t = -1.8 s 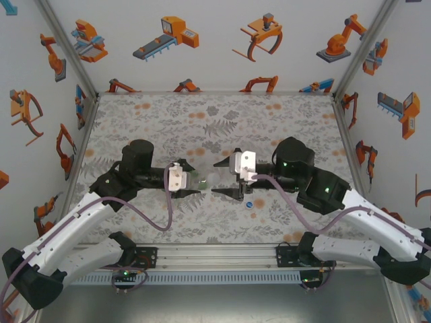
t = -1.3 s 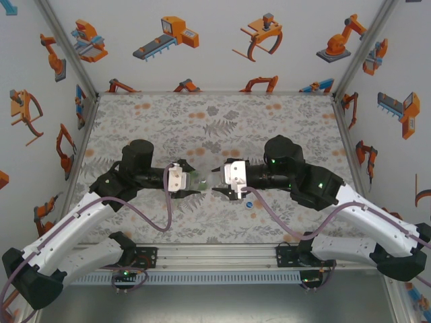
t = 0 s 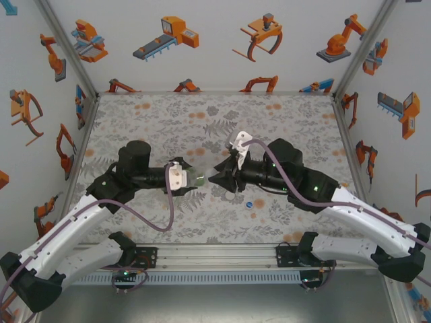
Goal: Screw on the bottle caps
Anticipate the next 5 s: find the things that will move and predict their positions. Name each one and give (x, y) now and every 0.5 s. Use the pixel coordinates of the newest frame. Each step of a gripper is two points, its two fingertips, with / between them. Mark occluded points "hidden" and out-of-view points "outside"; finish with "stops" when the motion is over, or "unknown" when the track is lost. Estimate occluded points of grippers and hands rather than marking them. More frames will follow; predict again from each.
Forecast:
clear bottle with lime label: (203, 176) (202, 172) (201, 170) (202, 172) (201, 171) (200, 170) (200, 165) (230, 153) (240, 148) (249, 142) (259, 136)
robot's left gripper: (200, 171)/(201, 187) (199, 166)/(200, 182) (199, 163)/(200, 179) (201, 166)/(201, 182) (199, 162)/(201, 178) (198, 161)/(200, 177) (198, 154)/(202, 185) (196, 150)/(202, 181) (180, 133)/(195, 159) (175, 127)/(193, 149) (174, 128)/(192, 150)
robot's right gripper: (207, 168)/(212, 159) (213, 157)/(219, 155) (214, 155)/(220, 155) (211, 150)/(223, 150) (206, 152)/(217, 152) (206, 152)/(214, 152) (209, 149)/(217, 150) (238, 135)/(247, 136) (253, 123)/(262, 123) (259, 116)/(267, 116) (258, 116)/(266, 116)

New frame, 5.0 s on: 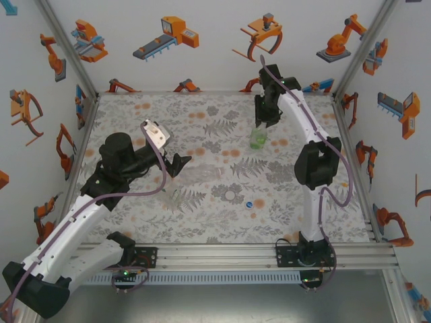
clear bottle with dark green label: (170, 196) (170, 196) (170, 196) (170, 196) (170, 196) (170, 196) (170, 196) (170, 196) (170, 196) (178, 188) (189, 177)
robot's left gripper: (174, 128)/(192, 150) (175, 128)/(192, 151) (175, 128)/(193, 151) (169, 125)/(189, 146) (160, 122)/(183, 141) (150, 119)/(174, 135) (145, 118)/(171, 132) stops
robot's right gripper: (258, 116)/(266, 116) (257, 115)/(268, 115) (258, 109)/(270, 109) (239, 130)/(251, 127) (200, 160)/(217, 148) (175, 187)/(187, 169) (159, 194)/(172, 173) (154, 190)/(166, 173) (155, 188)/(165, 176) (157, 186)/(166, 175) (178, 176)/(188, 166)

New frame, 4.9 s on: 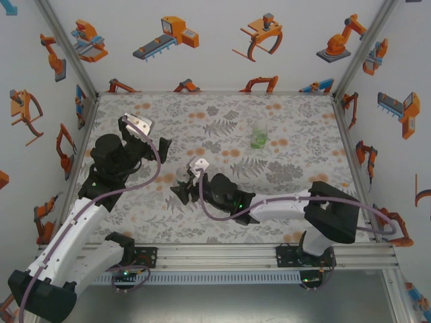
clear bottle with dark green label: (184, 180) (208, 162) (225, 148) (213, 147) (201, 146) (198, 145) stops
robot's left gripper: (146, 118)/(171, 133) (152, 119)/(176, 136) (185, 131)/(194, 156) (193, 134)/(194, 161) (197, 139)/(196, 168) (200, 144)/(197, 170) (200, 146)/(198, 169) (201, 148)/(199, 169) (201, 151)/(199, 166) (201, 151)/(200, 166) (199, 148)/(199, 162)
robot's right gripper: (172, 179)/(182, 168) (207, 152)/(219, 143) (212, 147)/(222, 134) (202, 151)/(207, 135) (194, 145)/(195, 128) (190, 145)/(191, 130) (188, 148)/(190, 133) (187, 148)/(189, 132) (187, 149)/(188, 133) (189, 149)/(192, 132) (212, 144)/(220, 126)

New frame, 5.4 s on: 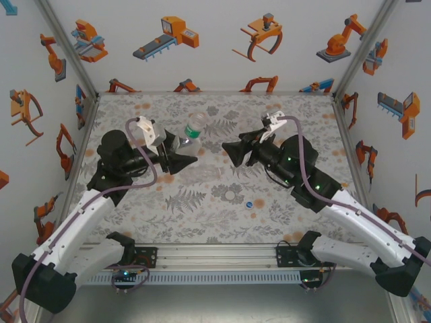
robot's right gripper: (228, 133)/(242, 126) (229, 150)/(243, 148) (222, 166)/(233, 165) (220, 178)/(231, 177) (224, 184)/(236, 183) (225, 187)/(237, 186) (223, 185)/(235, 184) stops

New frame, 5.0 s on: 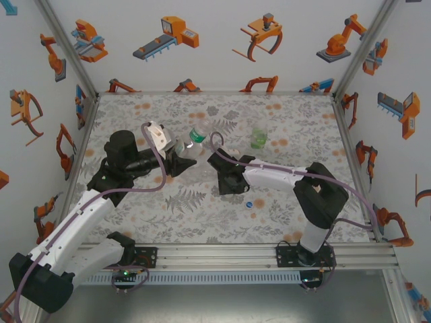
clear bottle with dark green label: (193, 139) (195, 141) (198, 152) (202, 163) (205, 172) (206, 173) (206, 175) (207, 175) (207, 175) (207, 176) (207, 179)
robot's left gripper: (190, 141)/(196, 155) (191, 143)/(197, 156) (194, 148)/(198, 162) (195, 157)/(198, 173) (198, 166)/(199, 182) (199, 169)/(199, 185) (198, 169)/(199, 184) (199, 169)/(199, 184) (199, 169)/(200, 185) (199, 169)/(200, 185) (200, 173)/(200, 189)
robot's right gripper: (223, 183)/(232, 182) (225, 170)/(235, 170) (229, 150)/(237, 147) (231, 162)/(236, 151) (228, 176)/(230, 162) (225, 175)/(226, 161) (226, 180)/(226, 166) (223, 180)/(223, 166) (222, 180)/(222, 166) (222, 181)/(221, 167) (223, 185)/(222, 171)

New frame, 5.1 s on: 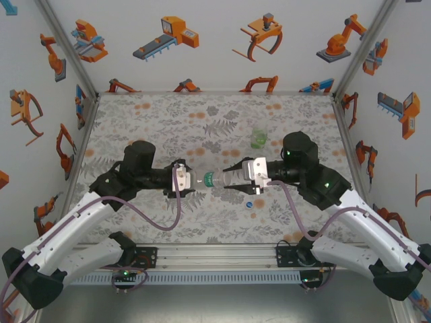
clear bottle with dark green label: (207, 180) (207, 179) (207, 178) (205, 173) (203, 169) (204, 170) (204, 170) (206, 172) (207, 173) stops
white bottle cap: (228, 179) (227, 178) (227, 176) (225, 171) (222, 164) hidden hidden (227, 170) (228, 172) stops
robot's left gripper: (200, 173)/(200, 189) (200, 173)/(199, 189) (200, 172)/(200, 188) (197, 166)/(198, 182) (195, 164)/(197, 180) (195, 165)/(197, 181) (191, 165)/(194, 179) (199, 166)/(201, 182) (199, 167)/(200, 182) (201, 170)/(202, 186) (201, 171)/(201, 186)
robot's right gripper: (223, 186)/(222, 172) (221, 185)/(220, 171) (220, 184)/(219, 170) (219, 169)/(222, 157) (221, 154)/(226, 149) (222, 151)/(228, 151) (219, 148)/(224, 153) (217, 148)/(227, 154) (229, 148)/(241, 139) (225, 185)/(228, 159) (223, 184)/(224, 163)

